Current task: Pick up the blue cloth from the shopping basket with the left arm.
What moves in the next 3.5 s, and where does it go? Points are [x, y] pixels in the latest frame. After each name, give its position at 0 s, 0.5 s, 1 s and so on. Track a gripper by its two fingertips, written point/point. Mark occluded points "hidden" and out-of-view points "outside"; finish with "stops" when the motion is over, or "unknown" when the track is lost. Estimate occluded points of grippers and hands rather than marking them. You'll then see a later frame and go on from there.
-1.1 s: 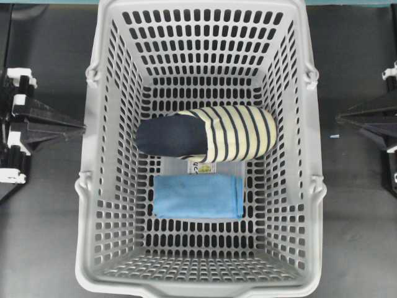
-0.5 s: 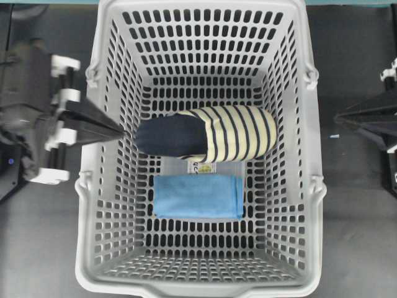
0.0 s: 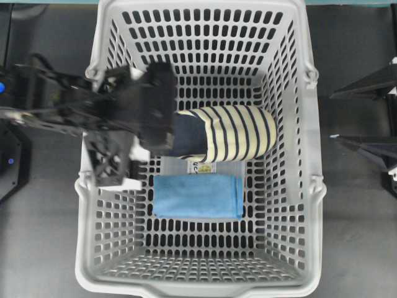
blue folded cloth: [198, 196] [198, 196] [197, 196] [195, 190] [194, 169] stops
robot's left gripper: [180, 138]/[179, 151] [222, 164]/[215, 211] [219, 175]/[213, 214] [221, 184]/[220, 194] [215, 158]/[214, 171] stops
robot's right gripper: [349, 145]/[346, 88] [349, 137]/[347, 82] stops

